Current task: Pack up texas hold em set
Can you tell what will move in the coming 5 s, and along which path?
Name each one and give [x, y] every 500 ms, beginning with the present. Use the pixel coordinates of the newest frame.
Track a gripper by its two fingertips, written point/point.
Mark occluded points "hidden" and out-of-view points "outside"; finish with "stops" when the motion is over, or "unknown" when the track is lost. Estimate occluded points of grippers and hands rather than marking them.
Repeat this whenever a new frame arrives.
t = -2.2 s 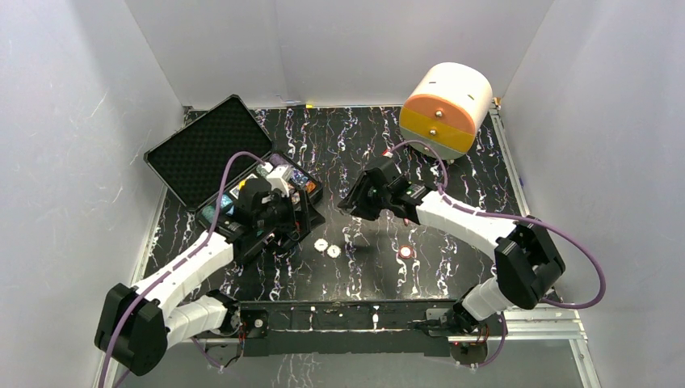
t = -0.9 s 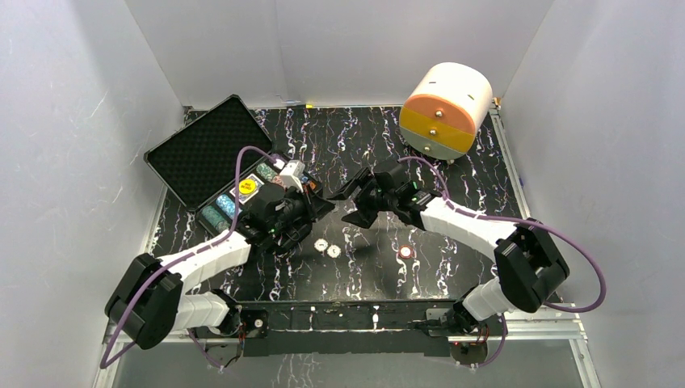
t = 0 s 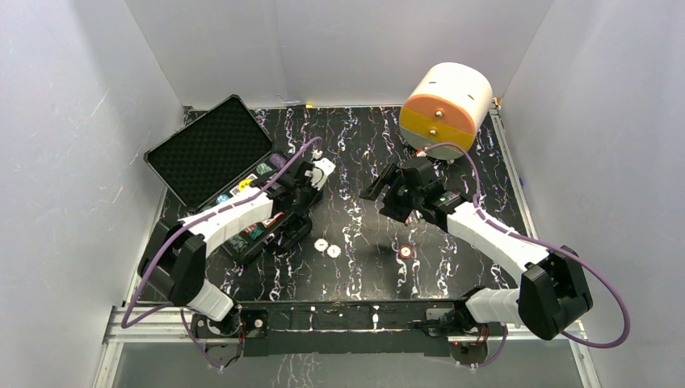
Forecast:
robot's left gripper: [305, 204]/[306, 204] [299, 196]/[299, 196] [295, 195]/[299, 198] [295, 185]/[302, 189] [264, 162]/[289, 163] [239, 158]/[269, 154] [238, 158]/[268, 154] [238, 158]/[269, 155] stops
robot's right gripper: [362, 194]/[381, 209] [362, 195]/[381, 210] [362, 195]/[381, 210] [357, 206]/[379, 217] [328, 236]/[354, 234] [327, 250]/[346, 243] [327, 251]/[342, 245] [327, 254]/[343, 248] [330, 254]/[343, 249] [330, 251]/[343, 245] [319, 245]/[331, 239]

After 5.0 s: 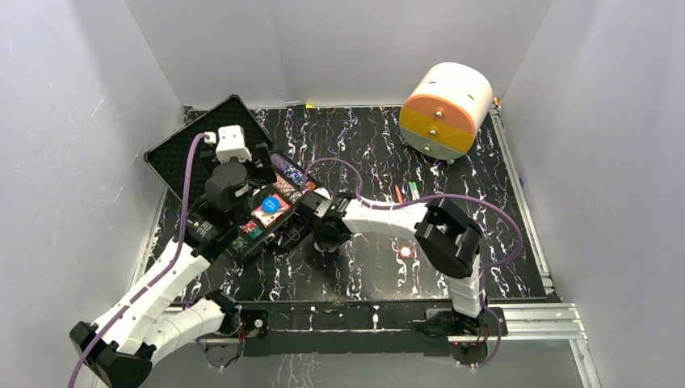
white poker chip: [321, 244] [321, 244] [321, 244] [321, 244] hidden hidden hidden [335, 191] [329, 189] hidden hidden
white poker chip: [331, 248] [323, 245] [323, 245] [323, 245] hidden hidden hidden [335, 191] [329, 189] hidden hidden
robot's left gripper: [233, 158]/[265, 155] [232, 158]/[264, 155] [230, 158]/[262, 154] [230, 158]/[262, 154] [236, 168]/[269, 163] [281, 202]/[308, 203] [318, 199]/[335, 202] [327, 188]/[335, 189] [327, 188]/[327, 188] [310, 184]/[310, 184] [303, 197]/[303, 197]
robot's right gripper: [326, 249]/[338, 243] [314, 245]/[327, 239] [313, 249]/[330, 240] [316, 246]/[327, 240] [322, 239]/[335, 234] [339, 197]/[351, 199] [336, 183]/[346, 190] [330, 184]/[339, 192] [325, 181]/[340, 197] [352, 170]/[371, 185] [356, 184]/[376, 198]

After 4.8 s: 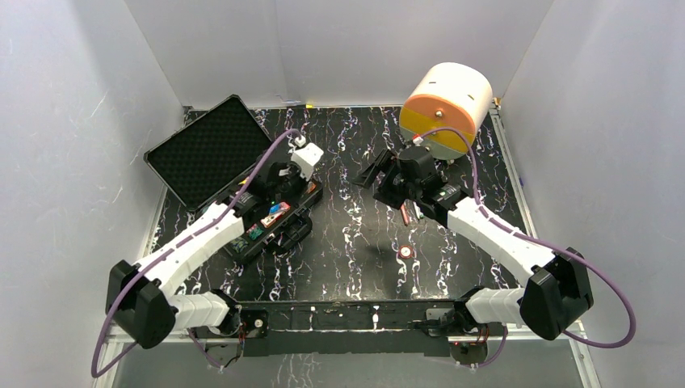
robot's left gripper: [307, 187]/[307, 187] [303, 198]/[303, 198] [298, 197]/[299, 197] [294, 194]/[300, 198] [298, 193]/[298, 193] [297, 195]/[297, 195] [296, 179]/[302, 183] [293, 172]/[316, 180] stops
robot's right gripper: [355, 179]/[374, 194] [356, 185]/[376, 199] [356, 187]/[376, 201] [356, 188]/[376, 202] [355, 189]/[375, 203] [355, 189]/[375, 203] [370, 202]/[394, 212] [398, 237]/[424, 244] [398, 251]/[417, 254] stops

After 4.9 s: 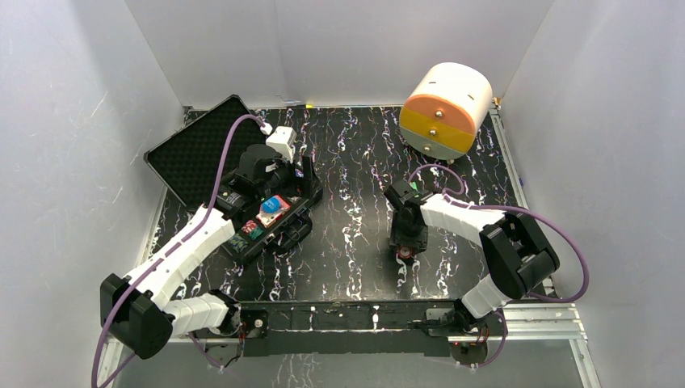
red poker chip: [406, 252] [406, 252] [405, 251] [405, 251] [405, 251] [405, 251] [405, 251] [386, 239] [364, 222] [355, 214] [352, 212]
robot's left gripper: [294, 175]/[320, 181] [294, 177]/[320, 182] [294, 179]/[320, 184] [297, 185]/[322, 190] [297, 185]/[323, 190] [297, 185]/[323, 190] [300, 187]/[326, 191] [321, 209]/[340, 210] [337, 221]/[352, 222] [346, 219]/[352, 220] [349, 213]/[353, 214]
robot's right gripper: [397, 250]/[414, 252] [397, 249]/[414, 252] [400, 243]/[410, 244] [391, 240]/[411, 244] [396, 246]/[415, 250] [398, 248]/[413, 251] [398, 247]/[411, 250] [375, 231]/[387, 236] [356, 209]/[364, 219] [350, 204]/[357, 215] [349, 208]/[356, 219]

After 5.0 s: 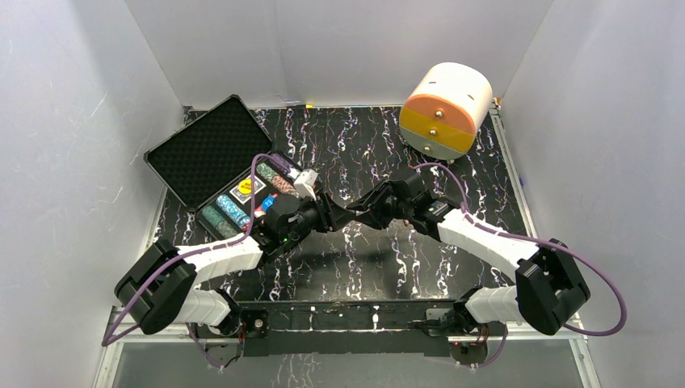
robot's left gripper: [347, 214]/[355, 215] [351, 212]/[351, 212] [345, 198]/[345, 198] [319, 186]/[319, 186] [311, 187]/[311, 187] [308, 181]/[312, 184] [303, 170]/[311, 175] [318, 177]/[319, 177] [318, 188]/[318, 188] [313, 188]/[314, 189] [292, 156]/[309, 164]
robot's right gripper: [349, 206]/[356, 217] [350, 207]/[357, 218] [349, 188]/[367, 205] [370, 191]/[388, 207] [371, 195]/[390, 211] [371, 196]/[389, 212] [370, 197]/[389, 213] [366, 207]/[384, 218] stops

